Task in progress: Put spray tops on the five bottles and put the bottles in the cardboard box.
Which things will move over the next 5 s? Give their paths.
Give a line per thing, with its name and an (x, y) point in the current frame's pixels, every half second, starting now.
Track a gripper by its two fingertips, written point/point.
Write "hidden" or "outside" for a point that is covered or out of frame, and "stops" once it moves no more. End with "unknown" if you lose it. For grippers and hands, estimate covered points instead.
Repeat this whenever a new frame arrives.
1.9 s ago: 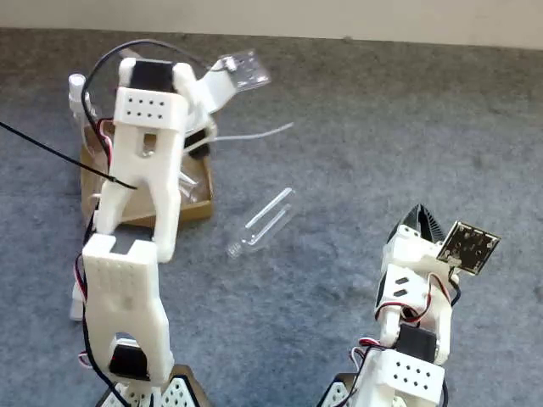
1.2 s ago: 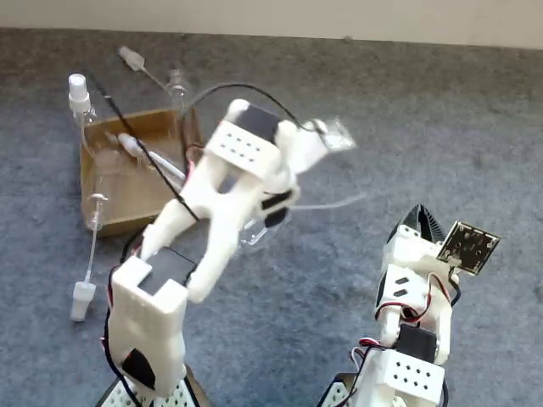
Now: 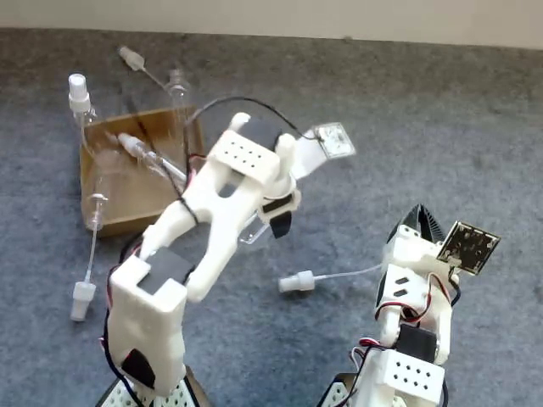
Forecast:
clear plastic bottle: (264, 222) (264, 222) (264, 220) (268, 209) (266, 193) (271, 213) (284, 208) (290, 205) (295, 203) (301, 202) (305, 202)
left gripper: (249, 205)/(271, 231) (251, 211)/(275, 236) (253, 211)/(277, 230) (255, 201)/(281, 208) (251, 188)/(277, 181) (254, 211)/(279, 198) (264, 211)/(283, 193) (269, 210)/(287, 190) (273, 211)/(307, 172) (279, 213)/(339, 143) (283, 215)/(367, 129)

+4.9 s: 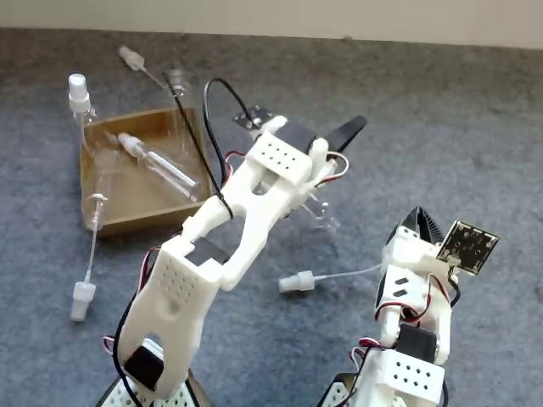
left gripper: (284, 215)/(365, 120) (277, 216)/(373, 168) (271, 214)/(373, 201) (265, 208)/(361, 211) (260, 202)/(348, 220) (260, 202)/(347, 221) (260, 202)/(347, 221) (262, 199)/(343, 231) (267, 199)/(339, 247) (279, 207)/(339, 269) (281, 206)/(341, 273)
right gripper: (416, 207)/(420, 206) (416, 207)/(420, 206) (414, 207)/(418, 206) (409, 208)/(413, 207) (404, 209)/(408, 208) (404, 209)/(408, 208) (404, 209)/(408, 208) (404, 209)/(408, 208) (404, 208)/(408, 207) (399, 200)/(404, 199) (372, 175)/(377, 175)

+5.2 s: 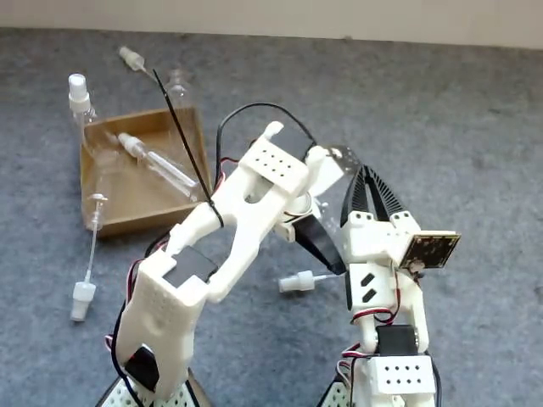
left gripper: (283, 206)/(342, 274) (284, 211)/(336, 284) (284, 210)/(312, 265) (278, 203)/(292, 246) (273, 201)/(288, 244) (269, 200)/(282, 238) (262, 197)/(272, 228) (255, 195)/(261, 218) (251, 194)/(259, 218) (248, 194)/(256, 217) (246, 194)/(254, 219)
right gripper: (361, 165)/(367, 165) (354, 179)/(359, 179) (351, 184)/(356, 184) (359, 183)/(364, 183) (365, 182)/(370, 182) (365, 182)/(370, 182) (365, 183)/(369, 183) (365, 183)/(369, 183) (357, 186)/(361, 186) (349, 190)/(353, 190) (351, 184)/(355, 184)

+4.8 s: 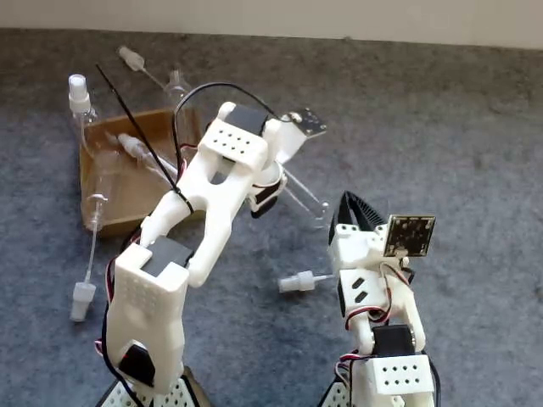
left gripper: (246, 193)/(255, 217) (246, 194)/(252, 222) (246, 196)/(250, 228) (246, 196)/(249, 231) (246, 197)/(248, 232) (246, 198)/(247, 234) (246, 198)/(247, 234) (246, 198)/(247, 234) (249, 196)/(249, 232) (263, 190)/(261, 222) (278, 183)/(274, 213)
right gripper: (344, 192)/(349, 192) (360, 174)/(365, 174) (376, 155)/(381, 155) (377, 150)/(382, 150) (374, 149)/(379, 149) (369, 157)/(374, 156) (364, 198)/(369, 197) (400, 224)/(405, 224) (420, 243)/(425, 242) stops

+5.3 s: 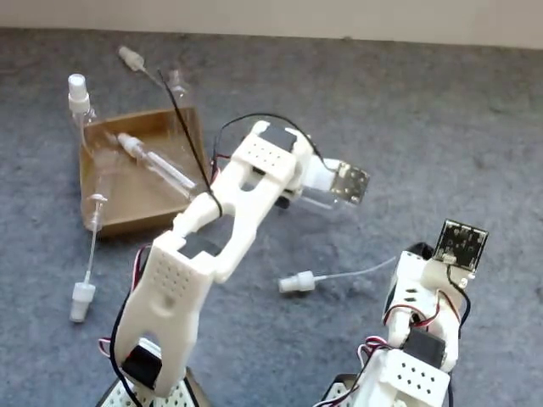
clear plastic bottle: (311, 200) (313, 202) (309, 208) (282, 214) (241, 217) (201, 221) (179, 241) (170, 245) (141, 237) stops
left gripper: (287, 179)/(281, 207) (300, 183)/(291, 208) (295, 190)/(285, 217) (264, 199)/(259, 227) (219, 209)/(224, 237) (175, 220)/(190, 247) (157, 242)/(176, 266) (148, 247)/(169, 269) (118, 247)/(141, 265) stops
right gripper: (419, 244)/(424, 243) (419, 244)/(424, 243) (419, 244)/(424, 243) (409, 244)/(415, 243) (393, 243)/(399, 241) (377, 243)/(382, 240) (342, 263)/(356, 232) (319, 287)/(324, 245) (307, 293)/(302, 246) (302, 293)/(300, 262) (301, 293)/(299, 273)

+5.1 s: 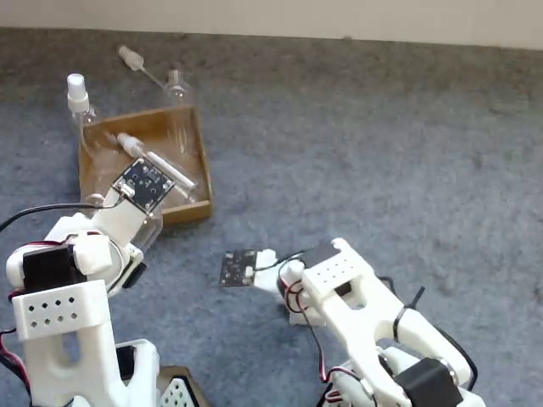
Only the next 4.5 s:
clear plastic bottle: (139, 237) (149, 238) (192, 235) (239, 223) (285, 223) (305, 229) (316, 242) (324, 252) (325, 246) (327, 237)
white spray top with tube: hidden hidden hidden (365, 178) (395, 157) (402, 139) (408, 129) (408, 131) (404, 136) (400, 141)
left gripper: (115, 247)/(139, 265) (126, 248)/(148, 266) (171, 239)/(194, 260) (222, 226)/(249, 247) (270, 223)/(301, 245) (289, 228)/(323, 247) (297, 244)/(335, 262) (304, 254)/(344, 274) (308, 246)/(347, 267) (315, 235)/(351, 257)
right gripper: (300, 293)/(299, 275) (296, 272)/(300, 256) (311, 216)/(328, 207) (348, 172)/(375, 171) (380, 142)/(410, 149) (389, 118)/(420, 128) (399, 104)/(430, 118) (398, 106)/(428, 122) (391, 114)/(422, 129) (386, 121)/(417, 136)

